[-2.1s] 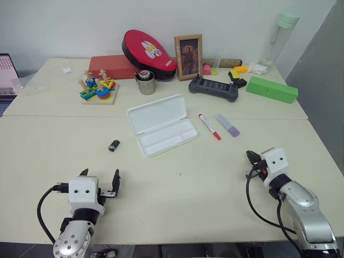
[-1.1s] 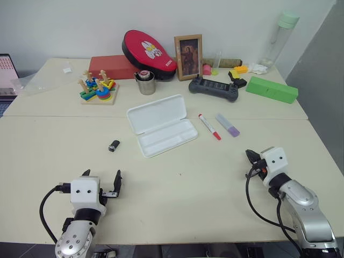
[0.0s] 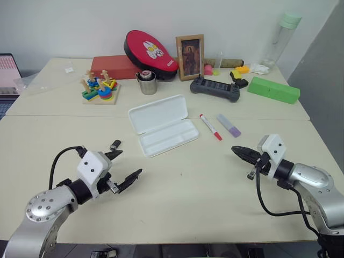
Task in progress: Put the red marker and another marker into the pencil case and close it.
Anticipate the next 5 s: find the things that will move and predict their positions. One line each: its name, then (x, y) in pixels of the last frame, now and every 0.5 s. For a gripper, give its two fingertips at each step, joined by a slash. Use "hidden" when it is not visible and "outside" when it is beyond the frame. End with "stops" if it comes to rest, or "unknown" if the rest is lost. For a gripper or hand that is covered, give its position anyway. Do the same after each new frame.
white plastic pencil case: (162, 126) (162, 126) (162, 126) (162, 126) (163, 126) (167, 129) (175, 140) (176, 154) (178, 164) stops
left gripper: (123, 151)/(142, 169) (150, 143)/(163, 164) (156, 147)/(167, 166) (160, 149)/(167, 161) (161, 151)/(165, 157) (163, 154)/(166, 158) (166, 169)/(169, 172) (164, 183)/(165, 187) (165, 185)/(165, 198) (161, 171)/(164, 197) (150, 149)/(157, 177)
right gripper: (231, 148)/(233, 146) (232, 150)/(233, 148) (227, 150)/(228, 148) (229, 163)/(230, 161) (228, 164)/(228, 162) (226, 165)/(227, 163) (226, 162)/(226, 160) (226, 163)/(227, 161) (227, 164)/(228, 162) (228, 162)/(228, 160) (230, 156)/(231, 154)

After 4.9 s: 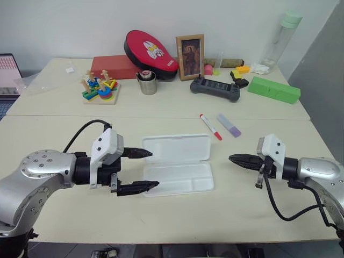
red and white marker: (210, 127) (210, 127) (210, 127) (208, 126) (207, 126) (207, 126) (207, 126) (207, 119) (205, 111) (192, 138) (179, 164)
left gripper: (153, 154)/(160, 183) (140, 135)/(152, 162) (136, 129)/(149, 155) (134, 127)/(148, 153) (130, 126)/(145, 152) (130, 117)/(145, 145) (129, 116)/(145, 144) (128, 114)/(143, 142) (125, 112)/(141, 140) (123, 110)/(139, 137) (121, 108)/(137, 134)
right gripper: (228, 158)/(230, 156) (230, 151)/(233, 145) (220, 146)/(228, 133) (207, 138)/(216, 124) (201, 134)/(209, 122) (202, 132)/(209, 124) (203, 129)/(209, 124) (206, 122)/(209, 118) (206, 115)/(209, 110) (193, 142)/(195, 136) (181, 168)/(182, 161)

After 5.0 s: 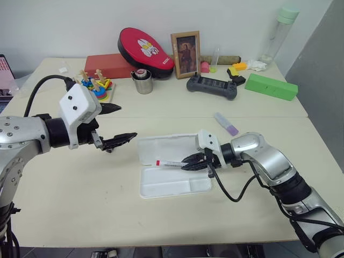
red and white marker: (179, 164) (180, 171) (181, 174) (182, 171) (180, 173) (180, 173) (179, 173) (178, 173) (177, 173) (179, 172) (181, 172)
translucent marker with purple cap: (226, 124) (226, 124) (226, 124) (227, 124) (224, 124) (224, 124) (225, 119) (226, 115) (224, 107) (191, 142) (165, 170)
left gripper: (121, 108)/(137, 134) (122, 109)/(138, 134) (123, 110)/(139, 135) (139, 102)/(153, 130) (165, 85)/(179, 112) (160, 93)/(174, 118) (155, 94)/(169, 120) (149, 96)/(164, 122) (141, 108)/(155, 134) (140, 117)/(149, 145) (140, 125)/(145, 153)
right gripper: (181, 168)/(182, 161) (181, 170)/(181, 159) (184, 164)/(184, 149) (209, 106)/(214, 95) (215, 119)/(223, 112) (214, 124)/(226, 112) (216, 121)/(226, 111) (219, 117)/(227, 109) (217, 111)/(224, 103) (185, 148)/(188, 137) (160, 177)/(161, 164)

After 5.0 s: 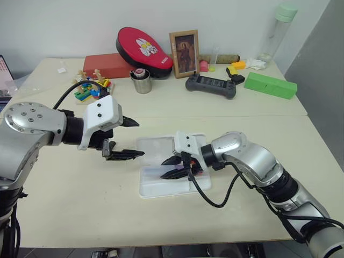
translucent marker with purple cap: (165, 170) (166, 182) (166, 183) (166, 186) stops
small black pencil sharpener: (110, 147) (110, 147) (110, 147) (110, 147) (110, 147) (110, 147) (110, 147) (111, 146) (108, 148) (105, 150) (107, 134)
left gripper: (140, 125)/(145, 153) (137, 123)/(141, 150) (137, 120)/(141, 148) (140, 120)/(144, 148) (120, 122)/(132, 144) (96, 124)/(115, 139) (105, 140)/(123, 150) (109, 138)/(126, 147) (113, 145)/(119, 148) (111, 146)/(114, 149) (112, 130)/(116, 132)
right gripper: (160, 177)/(161, 164) (161, 189)/(162, 176) (161, 190)/(162, 174) (159, 182)/(161, 156) (167, 166)/(169, 138) (177, 147)/(179, 117) (176, 150)/(177, 118) (176, 155)/(175, 123) (174, 153)/(173, 122) (173, 153)/(172, 121) (178, 153)/(177, 121)

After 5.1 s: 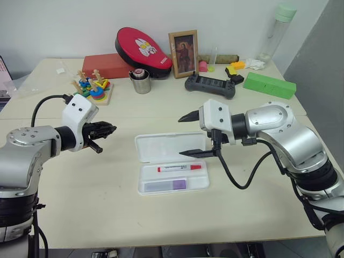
small black pencil sharpener: (107, 130) (137, 119) (163, 149) (182, 167) (192, 174) (197, 176) (197, 178) (198, 181) stops
left gripper: (113, 125)/(117, 127) (143, 112)/(147, 117) (171, 144)/(174, 150) (190, 162)/(192, 168) (200, 169)/(202, 175) (204, 171)/(207, 179) (204, 165)/(207, 182) (202, 157)/(206, 185) (163, 132)/(171, 162) (124, 124)/(138, 151) (110, 134)/(126, 157)
right gripper: (179, 153)/(178, 121) (189, 155)/(188, 124) (203, 163)/(199, 133) (209, 168)/(204, 139) (209, 167)/(204, 138) (208, 166)/(204, 138) (208, 165)/(205, 136) (208, 162)/(205, 133) (212, 141)/(212, 113) (206, 125)/(209, 102) (196, 119)/(199, 106)

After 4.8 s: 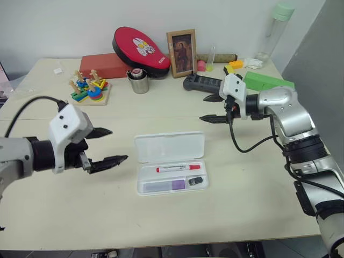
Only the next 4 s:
white plastic pencil case: (171, 163) (172, 163) (173, 165) (173, 171) (173, 177) stops
left gripper: (113, 132)/(128, 156) (106, 136)/(122, 158) (107, 136)/(123, 157) (110, 136)/(125, 156) (109, 140)/(124, 160) (107, 144)/(122, 165) (115, 152)/(128, 175) (112, 145)/(129, 162) (97, 142)/(121, 149)
right gripper: (199, 118)/(203, 100) (192, 122)/(193, 114) (186, 134)/(186, 132) (183, 148)/(183, 146) (178, 162)/(177, 160) (178, 171)/(177, 169) (178, 173)/(177, 170) (191, 143)/(192, 141) (216, 136)/(218, 134)

